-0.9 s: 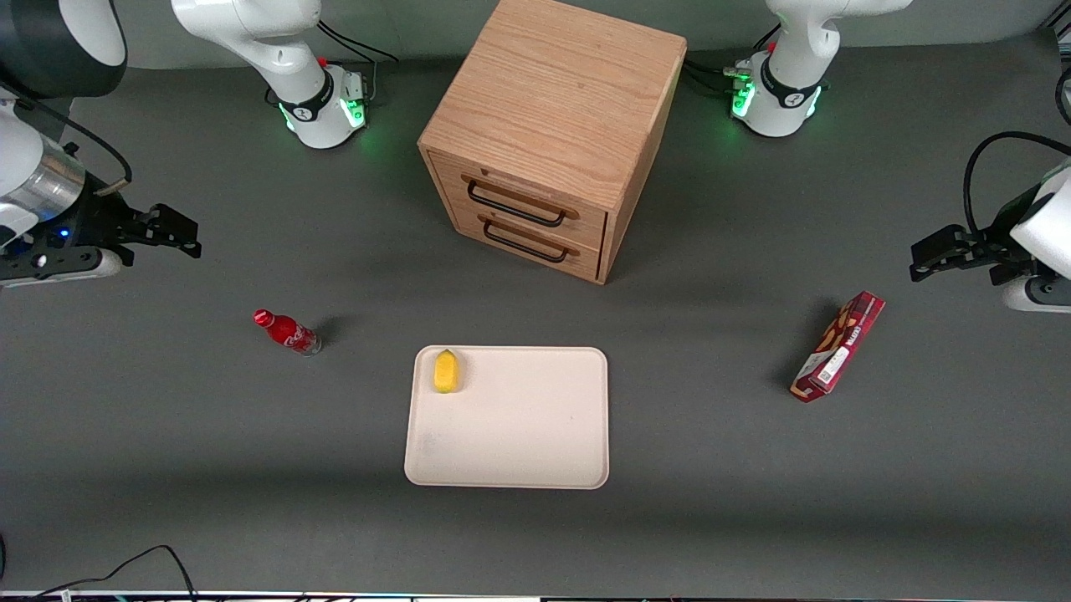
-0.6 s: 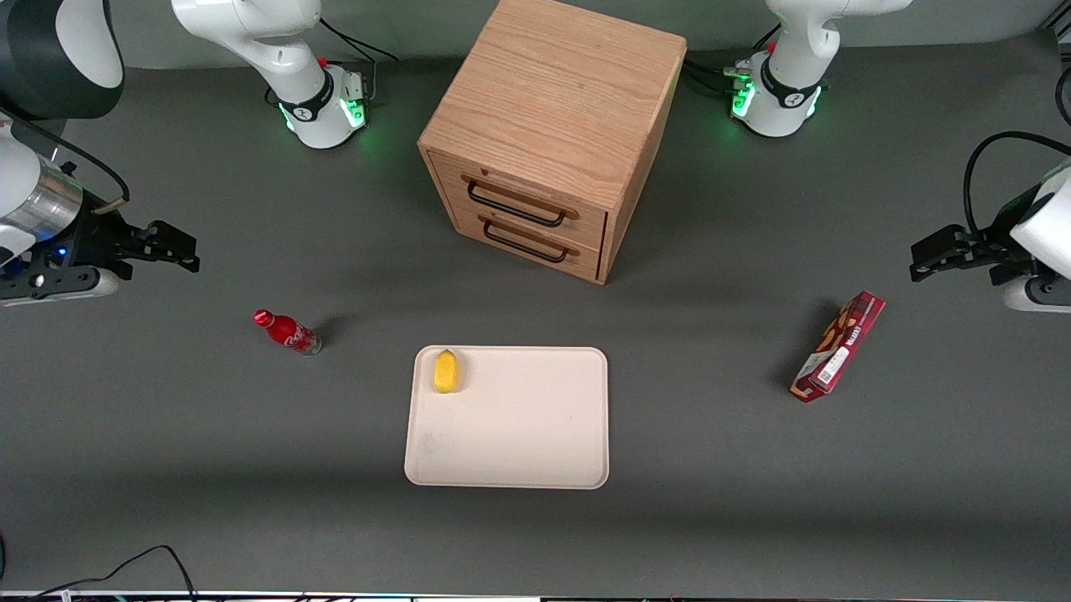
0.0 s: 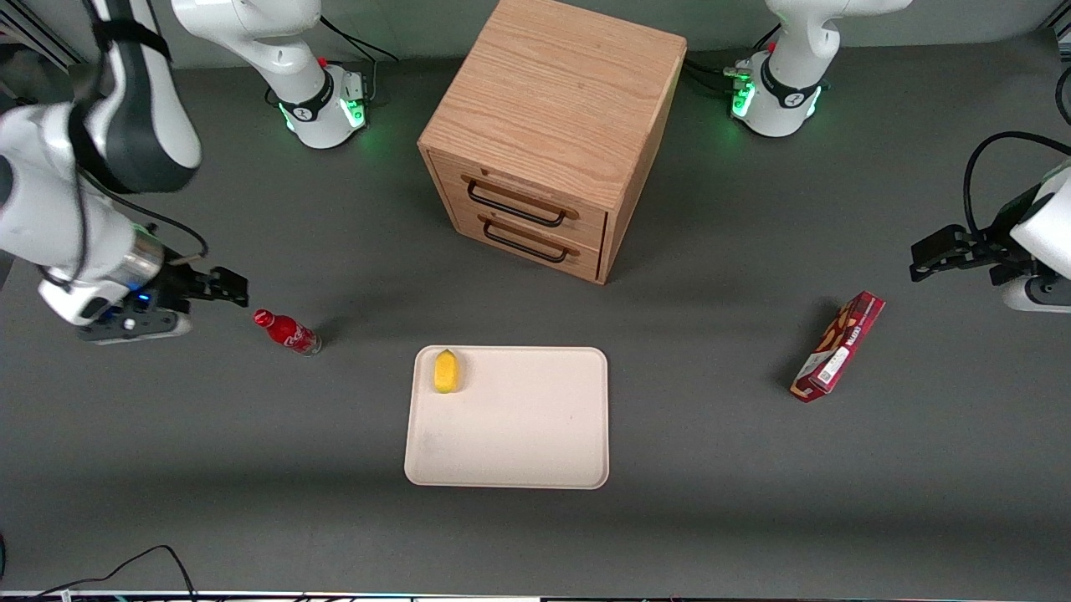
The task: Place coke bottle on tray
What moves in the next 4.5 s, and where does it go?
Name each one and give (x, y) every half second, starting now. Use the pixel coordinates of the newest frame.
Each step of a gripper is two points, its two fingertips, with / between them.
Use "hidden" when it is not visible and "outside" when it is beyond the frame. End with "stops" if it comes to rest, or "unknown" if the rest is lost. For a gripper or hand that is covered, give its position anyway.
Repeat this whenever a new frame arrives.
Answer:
red coke bottle: (288, 331) (288, 331) (288, 331) (287, 331) (239, 312) (209, 317) (328, 396) (406, 435) (416, 436) (426, 436)
gripper: (192, 309)/(246, 302) (242, 317)/(289, 310) (243, 320)/(283, 313) (258, 318)/(274, 315) (219, 295)/(237, 292) (148, 294)/(170, 291) (302, 383)/(321, 383) (385, 421)/(402, 421) (405, 426)/(425, 426) (352, 408)/(407, 409)

